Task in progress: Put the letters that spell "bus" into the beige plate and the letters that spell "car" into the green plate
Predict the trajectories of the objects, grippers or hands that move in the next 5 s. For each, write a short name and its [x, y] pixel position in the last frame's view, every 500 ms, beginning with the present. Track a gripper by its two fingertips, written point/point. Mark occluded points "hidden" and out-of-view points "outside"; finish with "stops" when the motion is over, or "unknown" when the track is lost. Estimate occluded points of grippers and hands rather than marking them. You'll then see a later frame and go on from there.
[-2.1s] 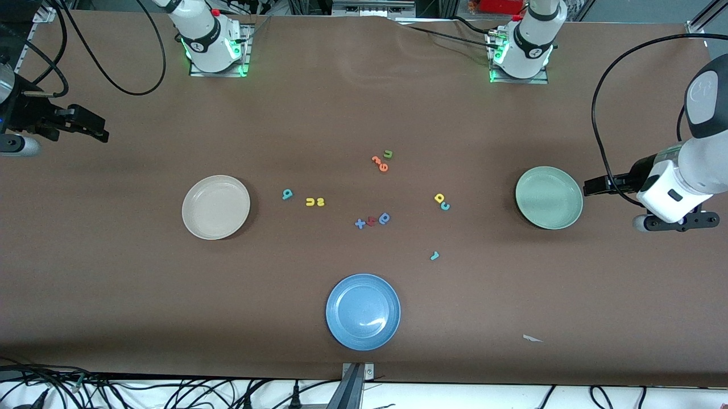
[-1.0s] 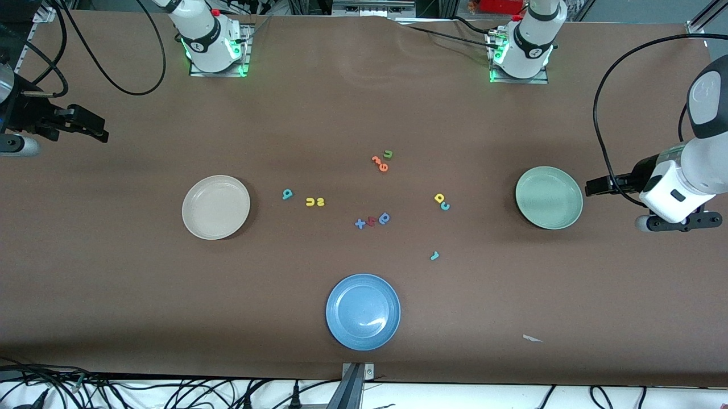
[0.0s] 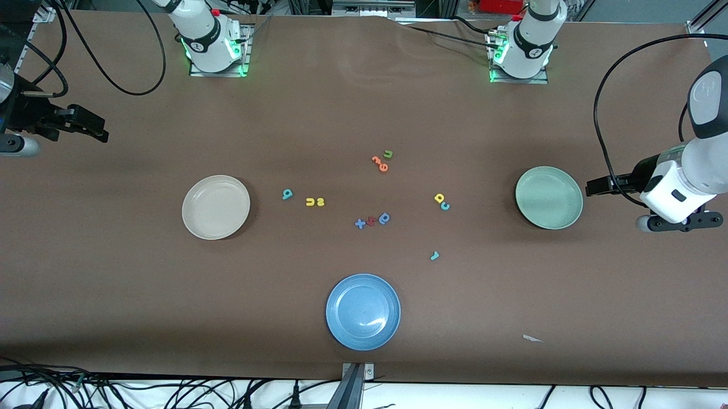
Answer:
robot's right gripper: [61, 138]/[106, 139] [61, 138]/[106, 139] [61, 138]/[106, 139] [61, 138]/[106, 139] [61, 137]/[106, 139] [61, 137]/[106, 139] [61, 137]/[106, 139] [61, 137]/[106, 139] [61, 137]/[106, 139] [63, 136]/[108, 137] [91, 138]/[135, 136]

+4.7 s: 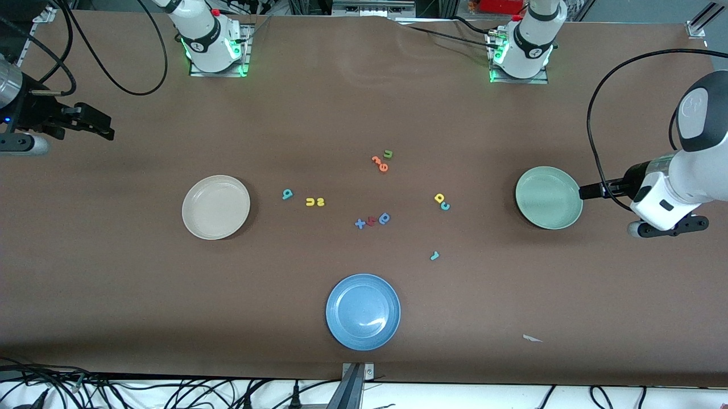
robot's left gripper: [582, 193]/[620, 188] [581, 194]/[619, 189] [580, 194]/[618, 189] [541, 210]/[576, 200] [483, 245]/[511, 228] [459, 277]/[477, 254] [425, 270]/[445, 251] [427, 264]/[445, 247] stops
robot's right gripper: [67, 136]/[112, 137] [112, 144]/[155, 140] [193, 170]/[232, 165] [246, 181]/[278, 177] [271, 196]/[291, 193] [274, 197]/[293, 193] [277, 201]/[296, 196] [279, 201]/[294, 197] [284, 200]/[290, 199] [282, 197]/[289, 196] [267, 189]/[290, 187]

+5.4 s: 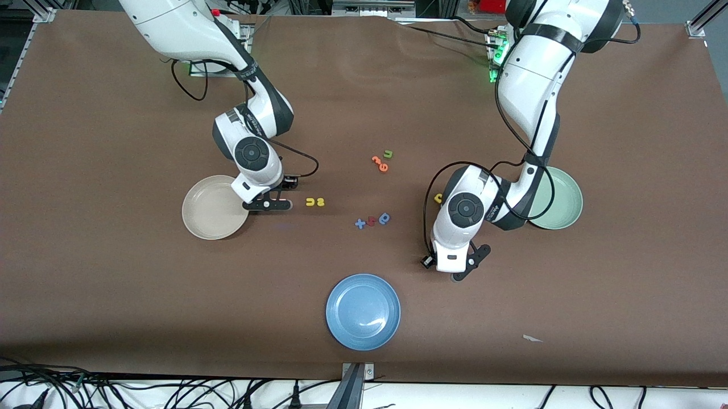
robot's left gripper: [432, 261]/[439, 254] [432, 261]/[439, 255] [453, 265]/[459, 258] [528, 235]/[537, 230] [581, 223]/[590, 220] [568, 213]/[577, 212] [559, 212]/[582, 207] [532, 214]/[563, 207] [464, 213]/[490, 196] [432, 217]/[449, 195] [430, 216]/[446, 193]
robot's right gripper: [267, 188]/[286, 188] [270, 185]/[286, 189] [271, 184]/[287, 188] [273, 183]/[287, 188] [275, 184]/[284, 187] [275, 183]/[283, 186] [254, 181]/[263, 184] [208, 193]/[218, 194] [211, 202]/[220, 204] [198, 200]/[226, 204] [192, 194]/[225, 198]

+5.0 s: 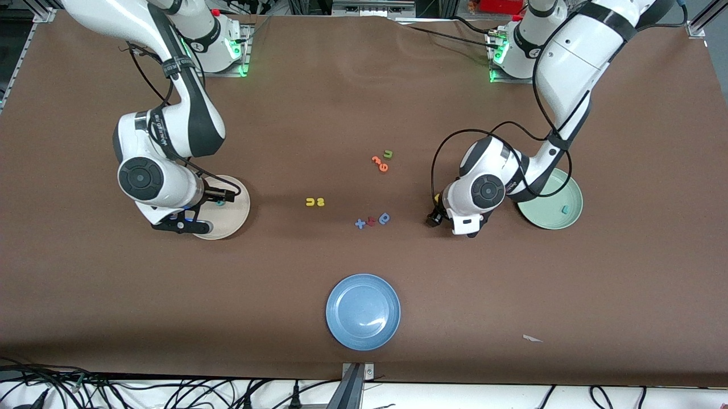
robot's left gripper: [430, 216]/[446, 193] [432, 217]/[448, 194] [434, 216]/[451, 194] [434, 210]/[450, 189] [431, 208]/[447, 188] [429, 206]/[443, 188] [431, 203]/[441, 191] [433, 201]/[439, 194] [441, 201]/[447, 196] [497, 200]/[504, 195] [567, 199]/[576, 195]
robot's right gripper: [192, 194]/[226, 198] [187, 194]/[222, 198] [196, 193]/[231, 197] [254, 188]/[284, 200] [272, 189]/[297, 208] [277, 188]/[302, 207] [295, 189]/[307, 215] [306, 192]/[311, 218] [313, 191]/[317, 211] [309, 194]/[313, 213] [310, 199]/[311, 207]

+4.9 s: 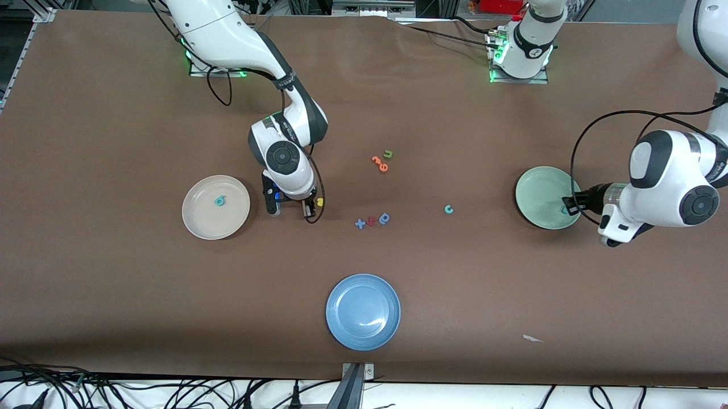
robot's left gripper: [562, 200]/[570, 196] [556, 201]/[575, 193] [521, 211]/[549, 196] [464, 227]/[485, 208] [446, 225]/[464, 208] [445, 224]/[460, 209] [440, 220]/[454, 206] [442, 216]/[448, 210] [450, 215]/[455, 209] [512, 205]/[519, 200] [550, 199]/[558, 196]
robot's right gripper: [309, 198]/[312, 209] [304, 200]/[306, 208] [265, 200]/[268, 208] [230, 200]/[235, 207] [221, 200]/[227, 209] [217, 193]/[232, 215] [201, 189]/[229, 208] [184, 182]/[221, 185] [220, 179]/[256, 177] [281, 204]/[306, 202] [306, 205]/[324, 204]

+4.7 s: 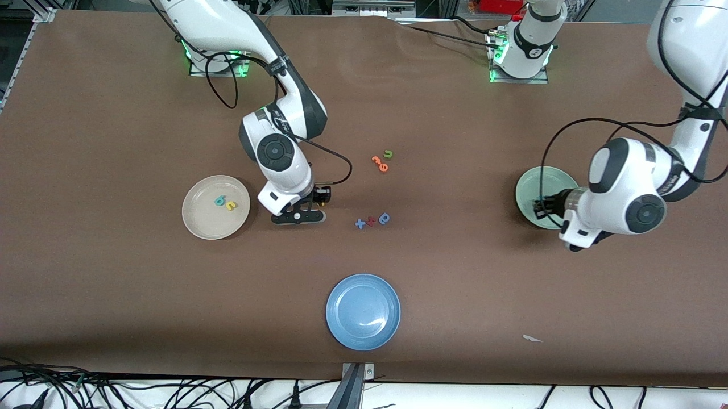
yellow letter s: [321, 202] [321, 202] [321, 202] [321, 202] hidden hidden hidden hidden [196, 206] stops
robot's left gripper: [536, 203]/[544, 199] [544, 200]/[560, 194] [546, 212]/[575, 199] [563, 223]/[592, 208] [568, 227]/[598, 212] [569, 230]/[599, 215] [606, 226]/[644, 219] [624, 203]/[668, 202] stops
robot's right gripper: [300, 204]/[319, 203] [312, 203]/[329, 202] [313, 201]/[330, 201] [313, 201]/[327, 201] [316, 203]/[322, 202] [251, 202]/[258, 202] [202, 206]/[221, 206] [187, 196]/[222, 194] [152, 188]/[192, 187] [100, 183]/[141, 183] [83, 154]/[126, 152]

